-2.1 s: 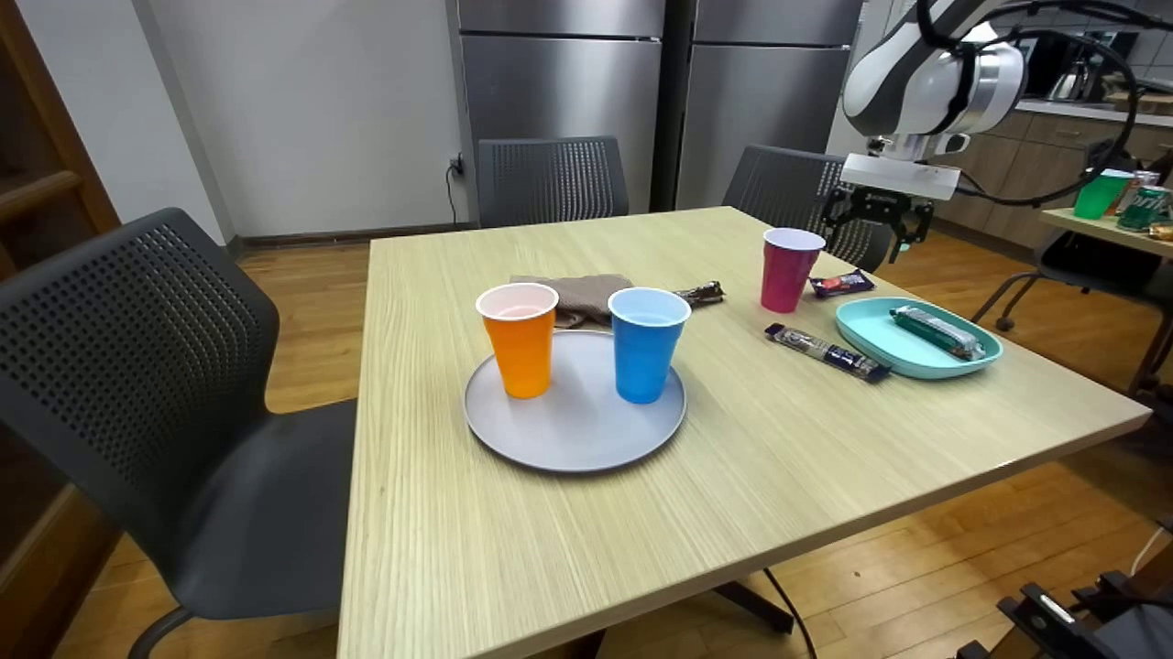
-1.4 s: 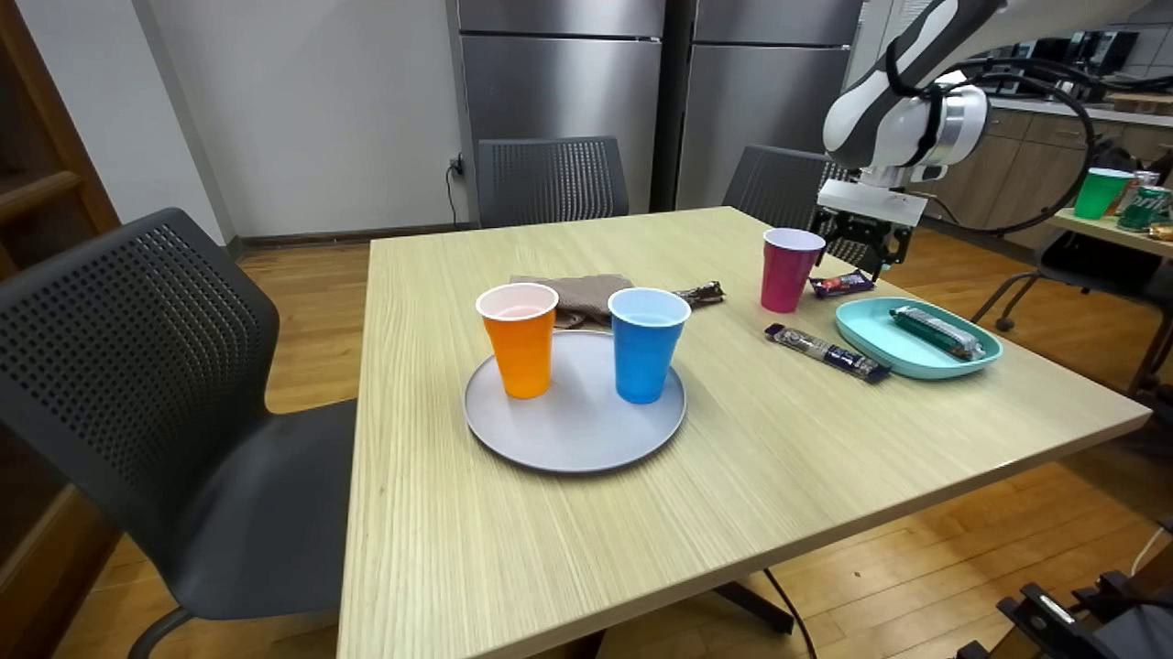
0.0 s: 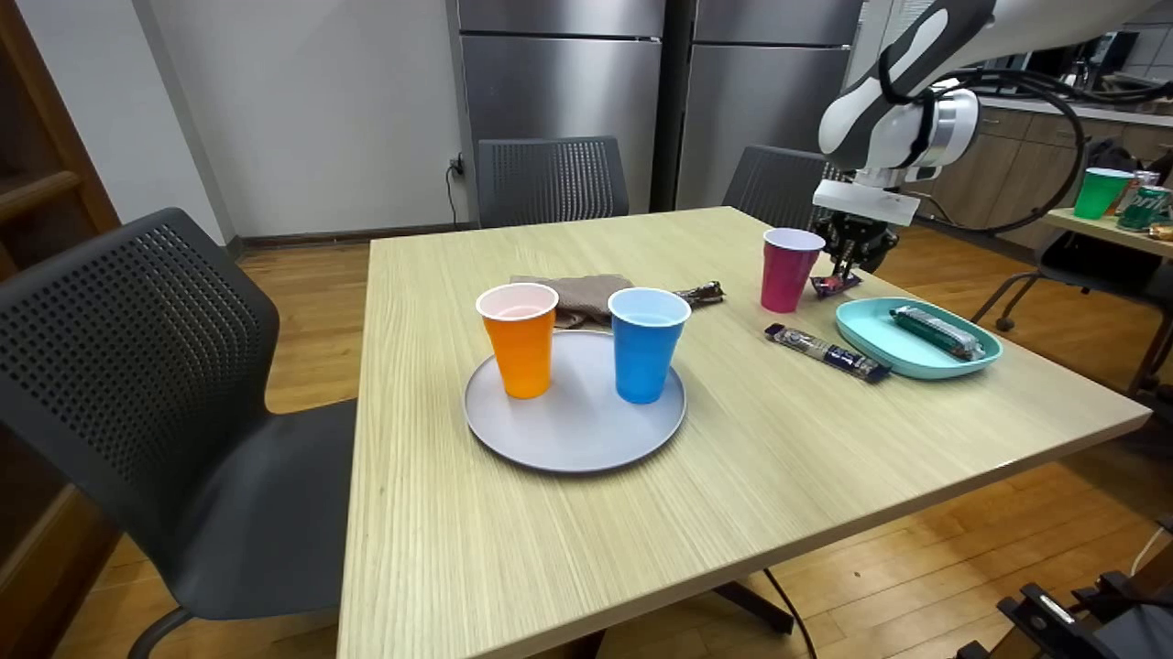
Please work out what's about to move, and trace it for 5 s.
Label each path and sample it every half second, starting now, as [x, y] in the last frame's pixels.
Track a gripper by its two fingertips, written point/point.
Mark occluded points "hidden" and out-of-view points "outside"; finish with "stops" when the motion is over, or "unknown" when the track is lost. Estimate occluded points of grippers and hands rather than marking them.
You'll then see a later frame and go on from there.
purple protein bar: [836, 284] [842, 279] [854, 263] [880, 257] [907, 275] [909, 284] [911, 293] [913, 302] [913, 311] [900, 328] [900, 328]
gripper: [846, 278]/[837, 276] [847, 275]/[846, 274] [860, 255]/[859, 255] [885, 248]/[884, 248] [908, 265]/[907, 265] [912, 270]/[911, 270] [916, 280]/[916, 281] [905, 294]/[905, 294] [913, 296]/[910, 298] [925, 276]/[902, 291] [914, 266]/[881, 287]

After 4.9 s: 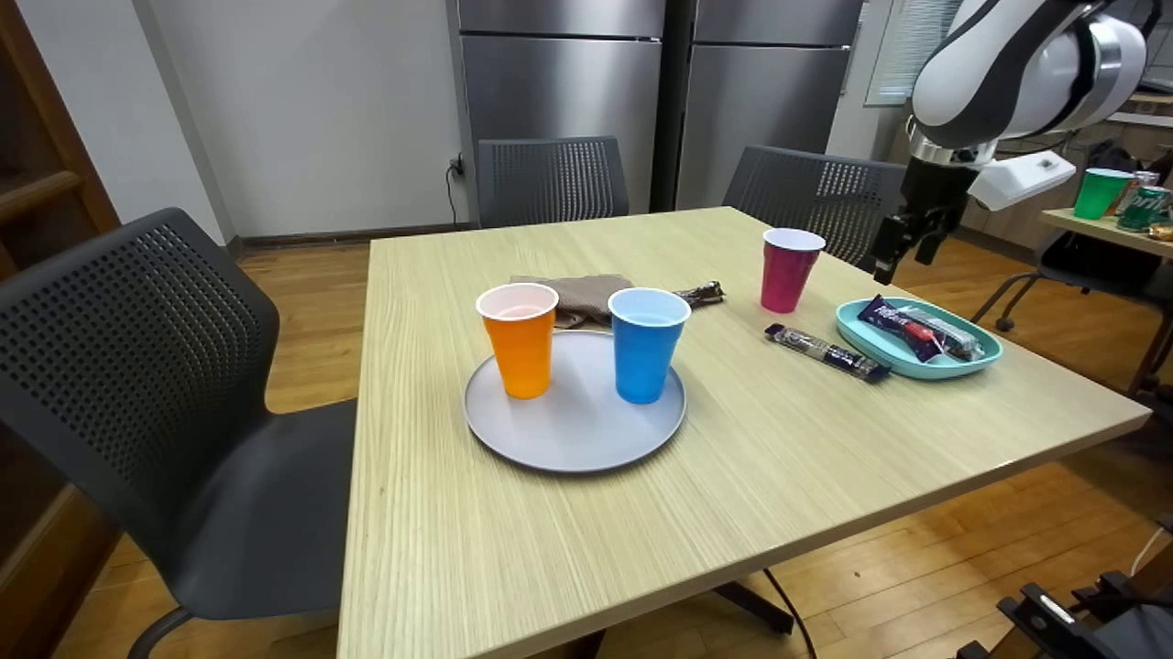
gripper: [920, 262]/[886, 283] [900, 277]/[870, 297] [901, 277]/[870, 297] [878, 285]/[852, 307] [845, 303]/[828, 327] [832, 320]/[820, 345] [826, 327]/[814, 351] [825, 332]/[813, 356] [819, 344]/[813, 357] [816, 345]/[813, 351] [817, 327]/[814, 332]

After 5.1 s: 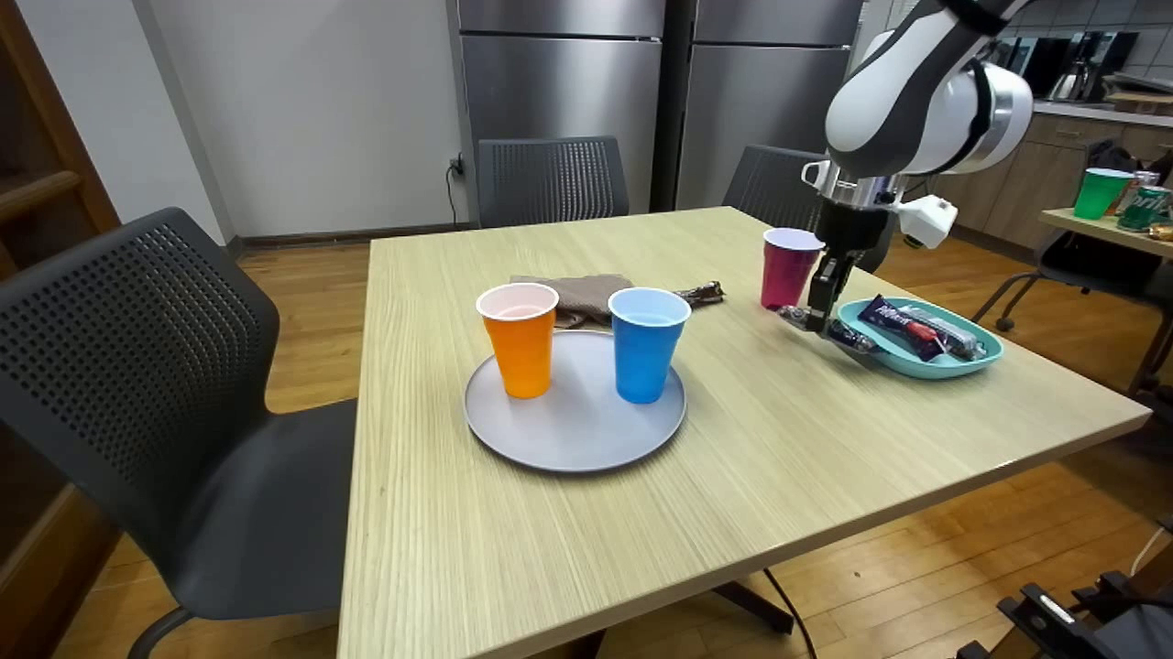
long dark and silver snack bar: [830, 329] [851, 320] [873, 310] [892, 301] [887, 316] [883, 330] stops
gripper: [818, 325]/[815, 330] [832, 312]/[829, 318] [861, 300]/[856, 305] [891, 298]/[885, 302] [898, 301]/[891, 305] [897, 303]/[883, 309] [909, 291]/[875, 303] [901, 269]/[866, 284] [876, 234]/[845, 253] [832, 222]/[810, 244] [793, 228]/[773, 252]

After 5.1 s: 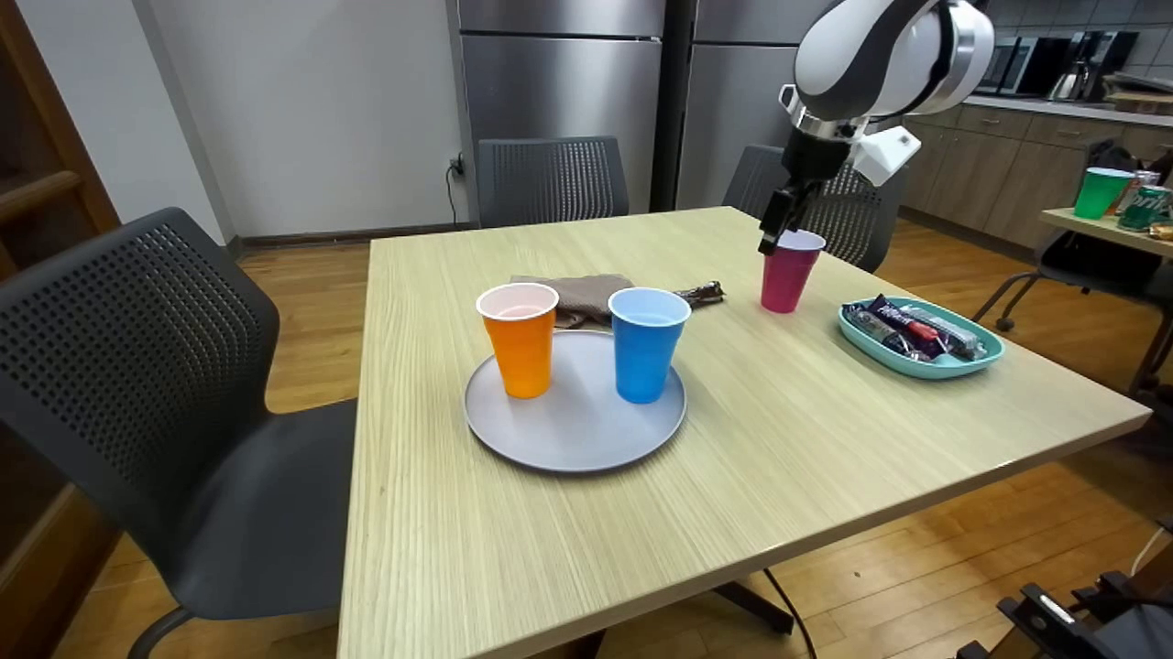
gripper: [788, 230]/[768, 254] [767, 237]/[748, 260] [773, 242]/[755, 266] [776, 255]/[759, 278] [775, 259]/[762, 279] [773, 269]/[769, 276] [781, 266]/[781, 267] [793, 266]/[792, 267] [792, 282]/[792, 282] [786, 286]/[786, 287] [785, 266]/[784, 267]

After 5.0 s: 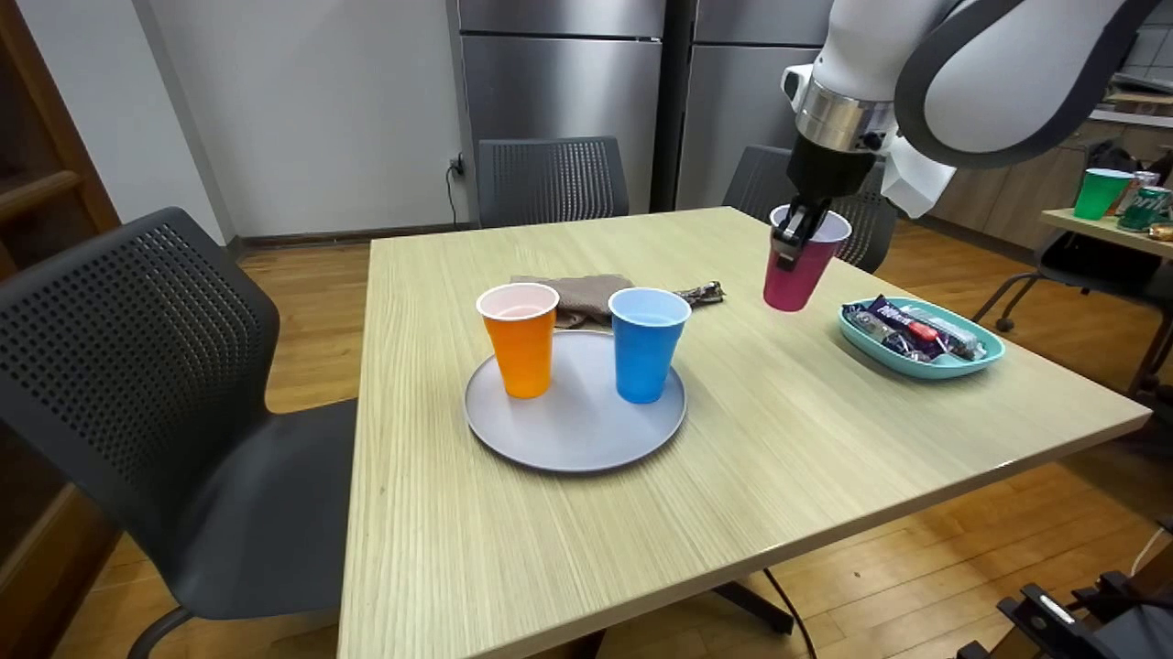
magenta plastic cup: [801, 256] [792, 242] [793, 214] [787, 173] [760, 143] [725, 137] [683, 163] [637, 201] [597, 248] [582, 302] [579, 336]
gripper: [785, 266]/[784, 267] [772, 252]/[772, 253] [773, 222]/[773, 223] [764, 180]/[763, 181] [735, 145]/[734, 146] [701, 139]/[700, 140] [660, 164]/[660, 165] [617, 210]/[617, 211] [580, 258]/[579, 259] [569, 316]/[569, 317] [567, 352]/[567, 353]

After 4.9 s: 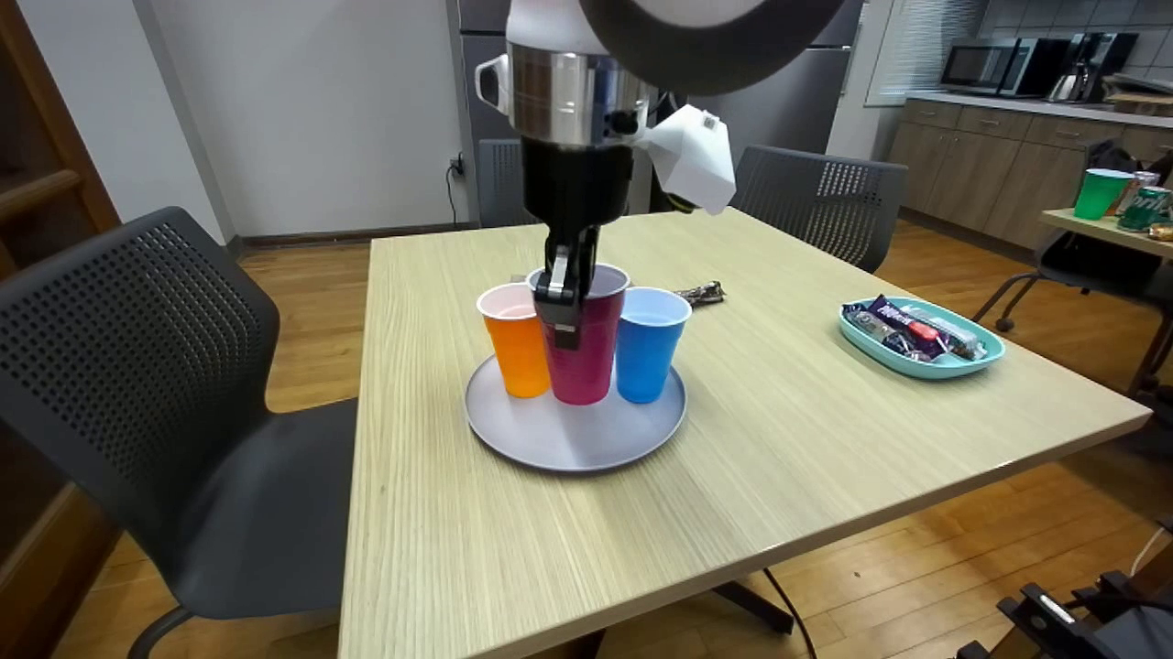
magenta plastic cup: [579, 329] [577, 355] [574, 371] [575, 379] [575, 385] stops
gripper: [566, 343]/[566, 344] [567, 370]/[567, 371] [564, 389]/[563, 390] [567, 394]/[567, 395] [568, 401]/[568, 402] [570, 398]/[571, 417] [559, 360]/[559, 416] [548, 319]/[545, 383] [584, 261]/[573, 314] [662, 208]/[642, 249] [721, 194]/[692, 228]

